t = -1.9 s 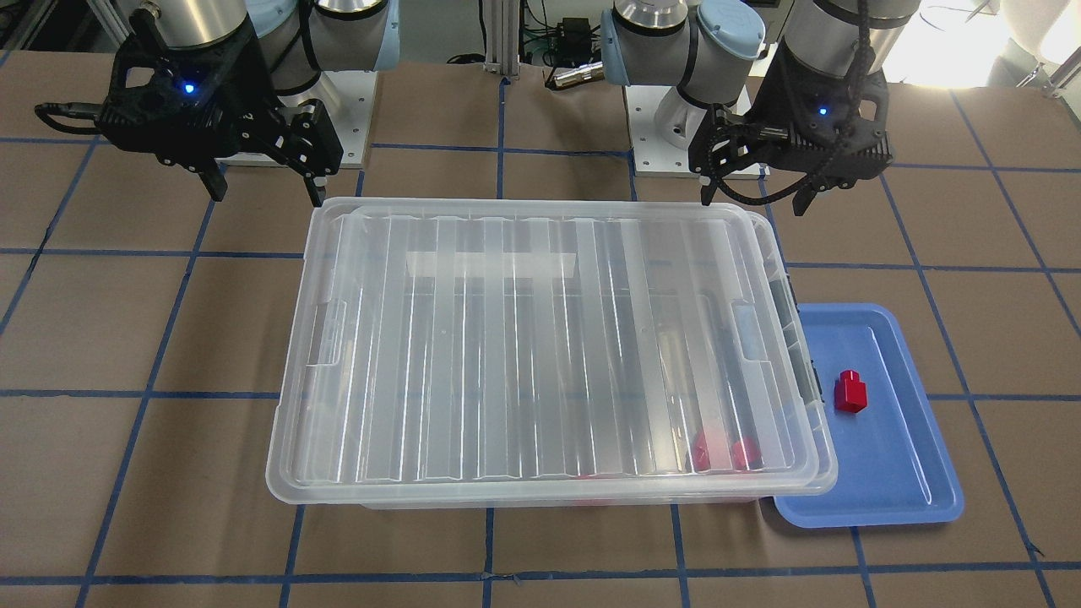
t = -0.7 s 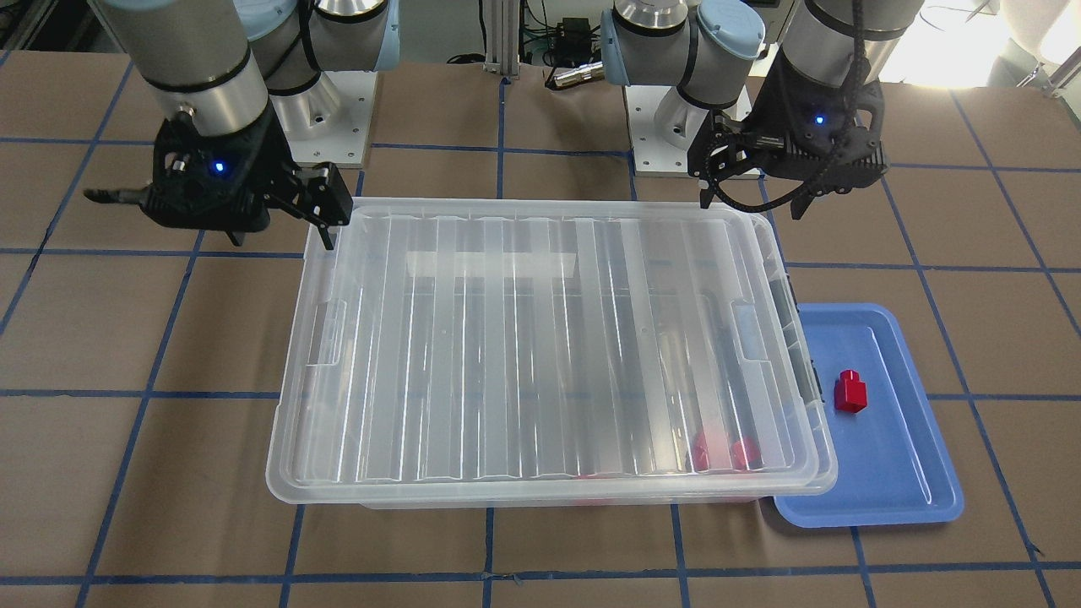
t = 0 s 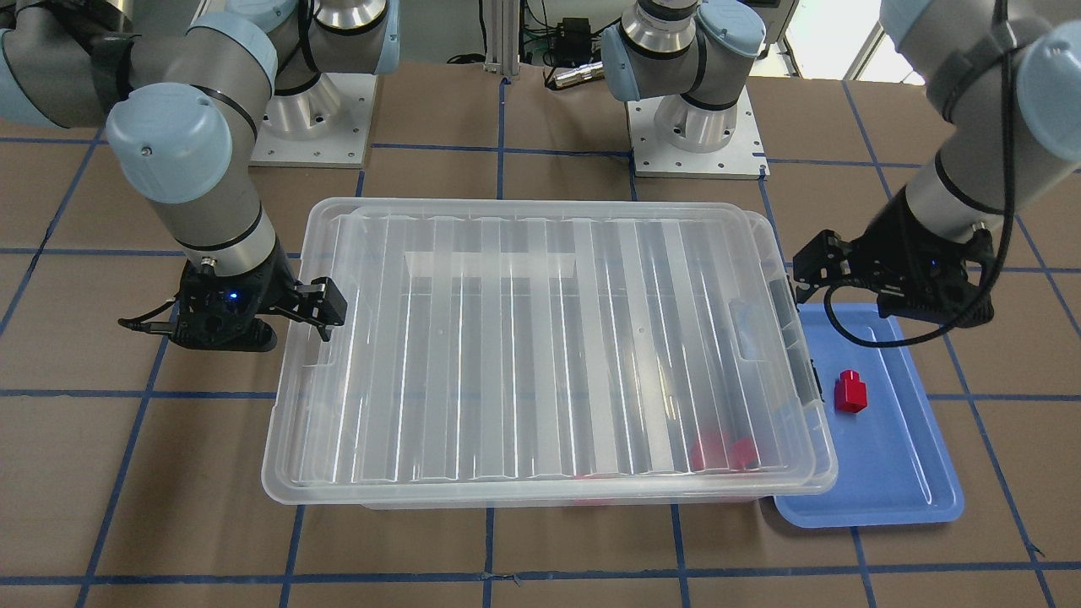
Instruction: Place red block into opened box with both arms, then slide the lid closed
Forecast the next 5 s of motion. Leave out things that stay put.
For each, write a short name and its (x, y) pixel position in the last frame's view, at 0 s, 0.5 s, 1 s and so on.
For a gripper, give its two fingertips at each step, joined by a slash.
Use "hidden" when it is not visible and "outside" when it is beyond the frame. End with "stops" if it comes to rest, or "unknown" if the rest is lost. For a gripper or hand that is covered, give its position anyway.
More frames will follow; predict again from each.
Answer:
clear plastic lid: (546, 345) (485, 345) (424, 345) (406, 345) (390, 345) (375, 345) stops
red block: (850, 392) (850, 392) (850, 392) (850, 392) (850, 392) (852, 389) (879, 359) (820, 342) (729, 336) (700, 341) (688, 343)
robot's left gripper: (875, 309)/(800, 297) (895, 379)/(829, 362) (883, 393)/(824, 375) (869, 385)/(815, 372) (868, 394)/(815, 384) (860, 398)/(831, 393) (879, 375)/(856, 371) (831, 334)/(803, 330) (737, 336)/(711, 333) (710, 342)/(686, 340) (698, 340)/(676, 339)
robot's right gripper: (323, 334)/(250, 331) (259, 342)/(184, 338) (195, 344)/(120, 338) (166, 343)/(90, 336) (147, 340)/(71, 332) (138, 322)/(58, 313) (195, 230)/(100, 225) (310, 210)/(220, 206) (322, 209)/(232, 206) stops

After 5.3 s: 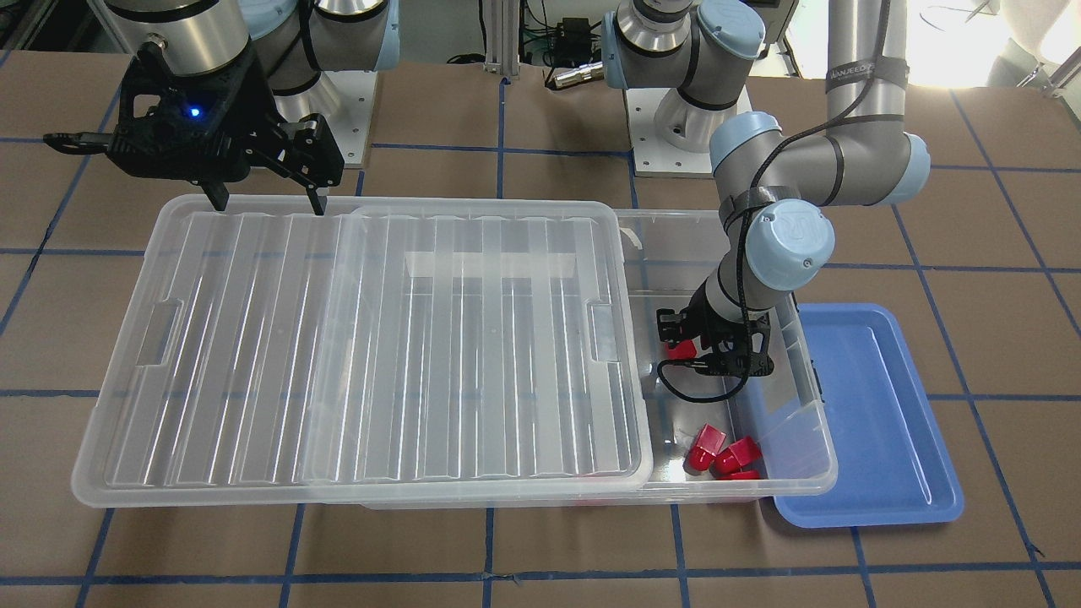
clear plastic lid: (375, 345) (375, 345) (375, 345) (375, 345) (375, 345) (375, 345) (403, 345) (457, 345) (519, 345) (533, 345) (541, 345)
robot's left gripper: (698, 344)/(673, 343) (730, 344)/(671, 343) (763, 301)/(691, 298) (777, 258)/(699, 254) (779, 245)/(699, 240) (779, 243)/(700, 239) (781, 239)/(701, 235) stops
robot's right gripper: (319, 209)/(230, 204) (292, 212)/(201, 207) (92, 221)/outside (32, 226)/outside (103, 308)/(25, 307) (118, 314)/(42, 313) (141, 314)/(66, 316) (201, 320)/(127, 321) (272, 321)/(199, 318) (290, 321)/(217, 319) (267, 287)/(185, 283)

